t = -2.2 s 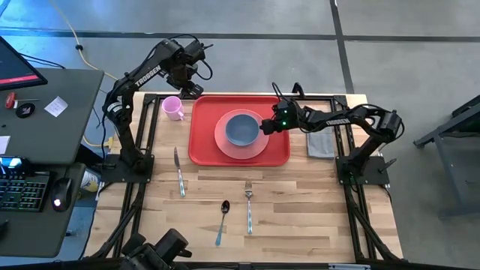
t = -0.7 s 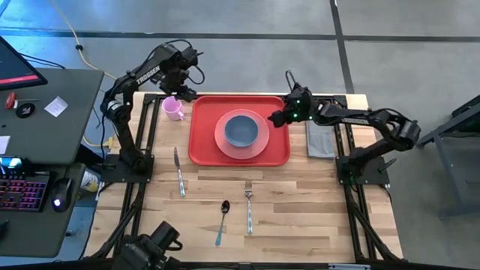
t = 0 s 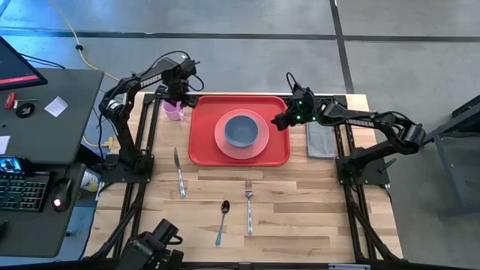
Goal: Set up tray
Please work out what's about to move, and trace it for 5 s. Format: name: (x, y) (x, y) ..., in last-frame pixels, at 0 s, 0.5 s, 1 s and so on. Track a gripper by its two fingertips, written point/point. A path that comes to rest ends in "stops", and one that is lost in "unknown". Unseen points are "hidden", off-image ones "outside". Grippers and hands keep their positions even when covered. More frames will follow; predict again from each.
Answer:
pink mug: (173, 108) (173, 106) (181, 98) (202, 108) (203, 109) (204, 108) (204, 108) (204, 108) hidden hidden hidden
robot's left gripper: (175, 106)/(183, 109) (177, 108)/(178, 109) (188, 100)/(189, 101) (206, 110)/(206, 112) (207, 111)/(208, 112) (205, 108)/(207, 113) (203, 103)/(206, 108) (202, 99)/(207, 104) (216, 118)/(222, 122) (227, 112)/(233, 118) (215, 97)/(220, 103)
robot's right gripper: (271, 121)/(275, 120) (272, 122)/(275, 121) (272, 122)/(275, 120) (271, 123)/(275, 122) (271, 124)/(274, 123) (271, 124)/(275, 122) (271, 124)/(275, 123) (272, 131)/(275, 130) (287, 129)/(291, 127) (278, 136)/(282, 134) (272, 133)/(277, 133)

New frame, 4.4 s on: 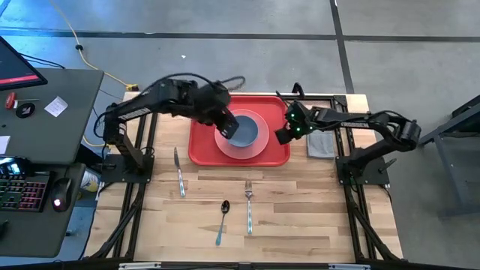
pink plate: (241, 134) (241, 134) (240, 134) (240, 134) (239, 135) (239, 135) (239, 135) (239, 135) (237, 136) (234, 137) (232, 137)
blue bowl: (241, 130) (241, 131) (240, 131) (239, 131) (238, 132) (238, 132) (238, 132) (238, 132) (236, 133) (232, 134) (230, 134)
robot's left gripper: (226, 117)/(232, 122) (218, 100)/(223, 106) (209, 97)/(214, 103) (207, 98)/(211, 104) (206, 97)/(211, 103) (205, 98)/(210, 104) (204, 97)/(210, 103) (200, 99)/(205, 105) stops
robot's right gripper: (280, 138)/(284, 136) (273, 132)/(278, 131) (269, 133)/(274, 133) (266, 137)/(271, 137) (263, 138)/(267, 136) (268, 120)/(272, 118) (265, 124)/(266, 124) (267, 125)/(267, 125) (265, 130)/(265, 130) (263, 134)/(263, 134) (260, 133)/(260, 133)

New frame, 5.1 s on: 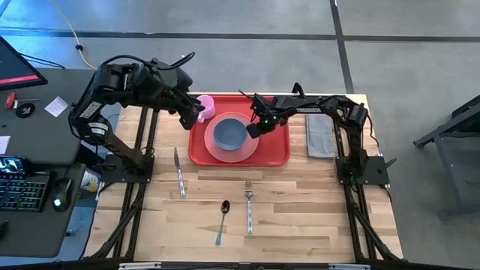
gray folded napkin: (320, 135) (320, 135) (320, 135) (320, 135) (320, 135) (320, 135) (320, 135) (321, 136) (313, 140) (305, 143) (303, 141)
robot's right gripper: (260, 132)/(260, 132) (261, 132)/(261, 132) (258, 131)/(258, 131) (281, 123)/(281, 123) (303, 115)/(306, 114) (306, 124)/(314, 122) (306, 124)/(311, 123) (310, 125)/(310, 125) (302, 128)/(302, 128) (290, 132)/(290, 132) (296, 123)/(296, 123)

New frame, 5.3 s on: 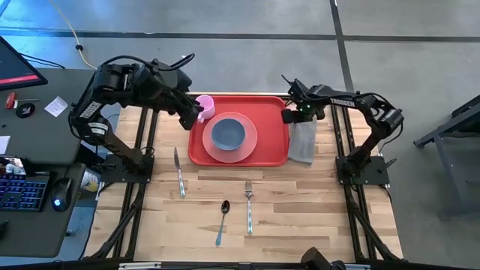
gray folded napkin: (302, 140) (302, 140) (302, 140) (302, 139) (302, 139) (302, 138) (301, 138) (301, 139) (304, 135) (303, 132) (291, 132)
robot's right gripper: (294, 123)/(298, 122) (299, 128)/(310, 126) (307, 132)/(315, 132) (308, 132)/(315, 133) (309, 129)/(315, 130) (310, 124)/(317, 125) (305, 128)/(310, 129) (301, 128)/(305, 129) (306, 129)/(307, 129) (306, 118)/(306, 118) (290, 108)/(290, 108)

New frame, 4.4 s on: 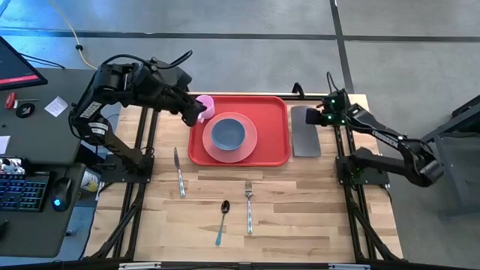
gray folded napkin: (305, 132) (293, 132) (282, 131) (272, 133) (271, 142) (272, 137) (274, 133) (272, 135) stops
robot's left gripper: (202, 104)/(207, 108) (204, 100)/(209, 105) (204, 100)/(209, 105) (204, 99)/(209, 104) (204, 99)/(209, 104) (204, 99)/(209, 104) (206, 100)/(212, 105) (210, 104)/(215, 109) (210, 105)/(215, 110) (211, 107)/(216, 112) (211, 109)/(216, 114)
robot's right gripper: (308, 119)/(308, 119) (293, 107)/(293, 107) (286, 114)/(286, 114) (270, 123)/(270, 123) (273, 132)/(273, 132) (277, 120)/(277, 120) (276, 122)/(278, 122) (278, 125)/(279, 124) (274, 121)/(282, 116) (273, 133)/(278, 132) (273, 126)/(276, 124)

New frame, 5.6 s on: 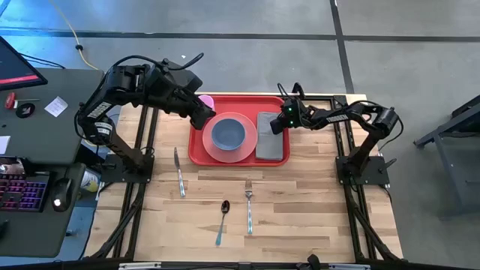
robot's left gripper: (211, 109)/(216, 114) (211, 110)/(216, 114) (211, 107)/(216, 113) (214, 103)/(218, 110) (214, 104)/(218, 110) (214, 104)/(218, 110) (214, 104)/(218, 110) (214, 105)/(218, 111) (214, 105)/(218, 111) (211, 106)/(213, 114) (198, 103)/(200, 111)
robot's right gripper: (274, 122)/(277, 121) (270, 112)/(274, 108) (279, 131)/(284, 129) (273, 146)/(275, 145) (274, 148)/(274, 148) (277, 144)/(277, 144) (277, 148)/(277, 148) (276, 145)/(278, 145) (269, 143)/(273, 142) (261, 148)/(263, 147) (270, 173)/(271, 173)

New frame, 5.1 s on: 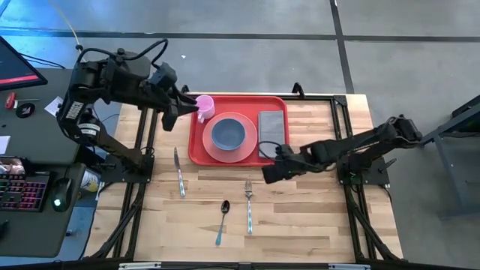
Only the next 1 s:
robot's left gripper: (197, 103)/(199, 109) (194, 108)/(197, 115) (191, 117)/(193, 125)
robot's right gripper: (270, 175)/(271, 175) (262, 184)/(262, 184) (247, 203)/(254, 201)

